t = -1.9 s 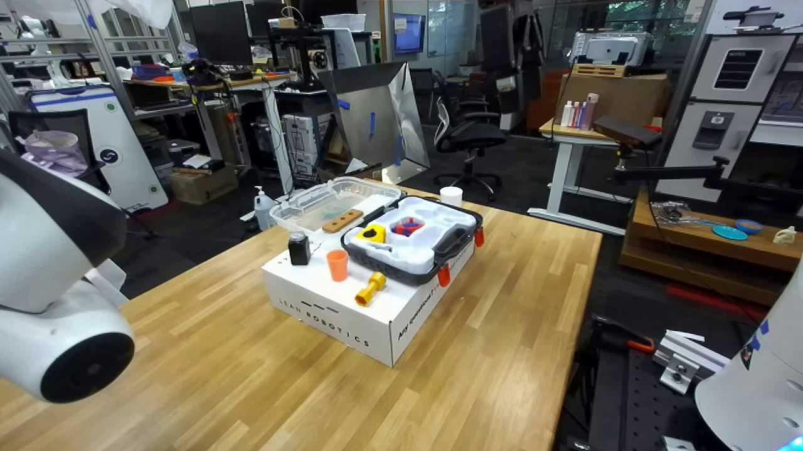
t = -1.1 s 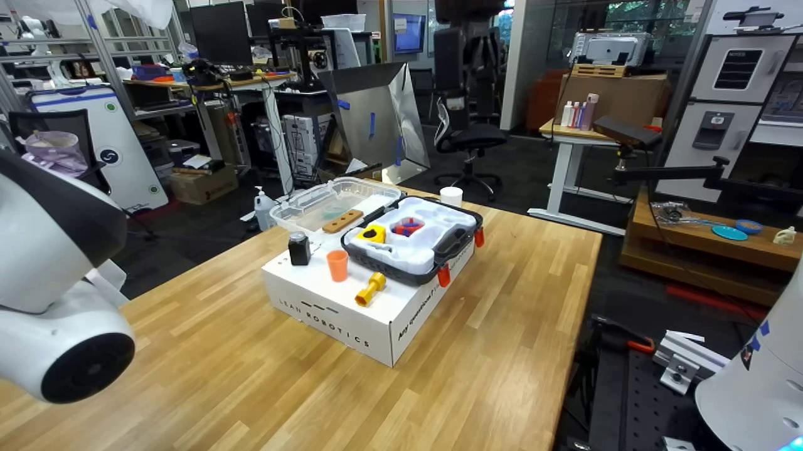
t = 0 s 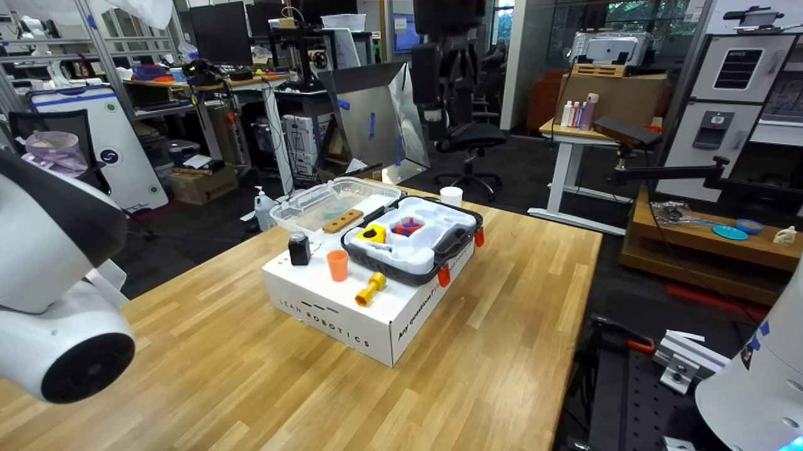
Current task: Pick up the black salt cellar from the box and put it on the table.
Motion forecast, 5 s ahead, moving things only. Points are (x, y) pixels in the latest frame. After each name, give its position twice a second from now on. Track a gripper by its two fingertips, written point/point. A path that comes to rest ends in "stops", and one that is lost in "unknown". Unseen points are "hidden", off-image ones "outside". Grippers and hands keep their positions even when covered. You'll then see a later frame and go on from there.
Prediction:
gripper: (462, 122)/(439, 138) (432, 128)/(409, 146) (381, 154)/(353, 178) (378, 152)/(349, 175) (372, 153)/(342, 176) (344, 168)/(311, 190) (316, 180)/(280, 203) (309, 181)/(273, 204) (309, 183)/(273, 206) (304, 195)/(269, 217) (299, 198)/(263, 219)

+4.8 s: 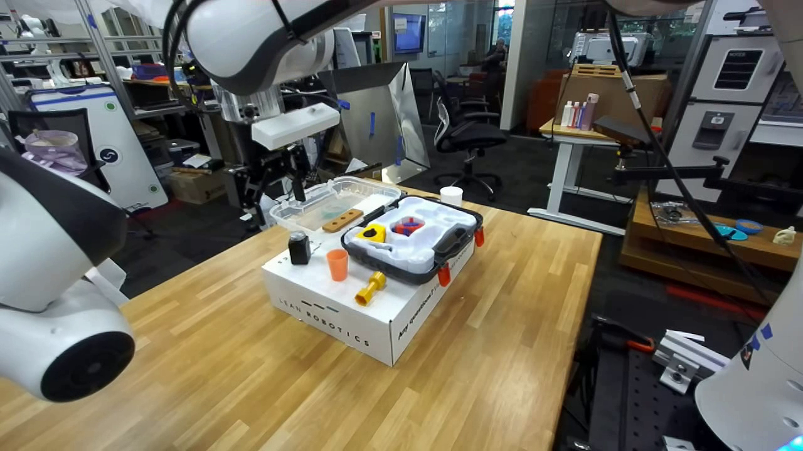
gripper: (298, 201)/(262, 223) (303, 199)/(266, 219) (311, 205)/(276, 225) (315, 220)/(280, 241) (315, 224)/(281, 245) (315, 226)/(280, 247) (317, 229)/(283, 250) (314, 237)/(278, 256) (310, 235)/(274, 254) (309, 235)/(275, 253) (308, 244)/(285, 256)

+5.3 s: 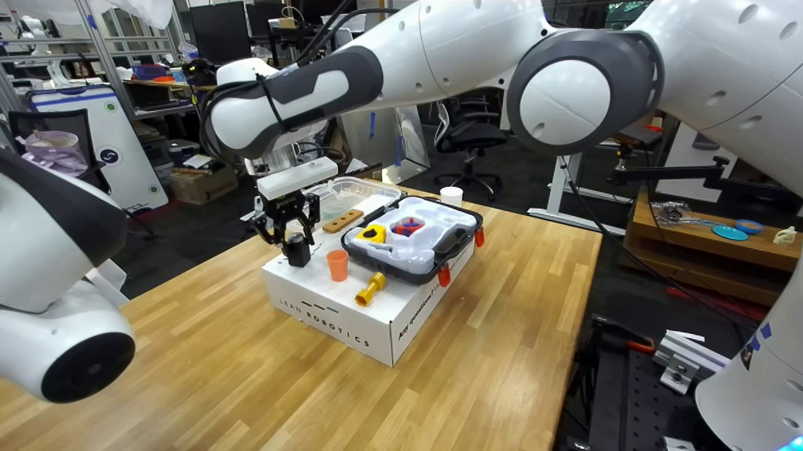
black salt cellar with silver cap: (297, 251) (292, 244) (287, 238) (287, 239) (286, 243) (286, 263) (297, 274) (304, 280) (305, 300) (307, 333) (309, 341)
gripper: (310, 243)/(288, 255) (306, 242)/(291, 250) (296, 236)/(281, 243) (287, 231)/(271, 239) (297, 239)/(281, 248) (296, 259)/(278, 267) (310, 272)/(291, 281) (316, 275)/(297, 285) (318, 288)/(300, 299) (318, 330)/(300, 343) (319, 333)/(302, 347)

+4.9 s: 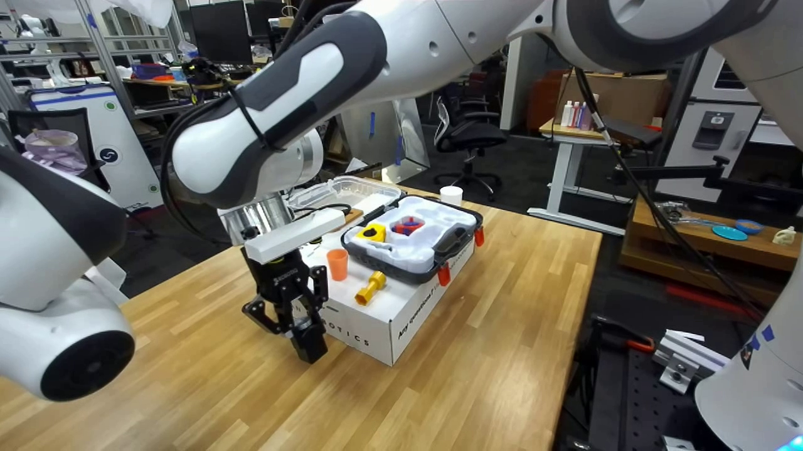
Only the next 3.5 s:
black salt cellar with silver cap: (309, 341) (309, 346) (312, 364) (319, 385) stops
gripper: (319, 333)/(302, 347) (320, 334)/(302, 348) (322, 357)/(305, 372) (328, 375)/(312, 390) (330, 362)/(300, 389) (323, 330)/(278, 362) (338, 288)/(289, 313) (405, 276)/(357, 297)

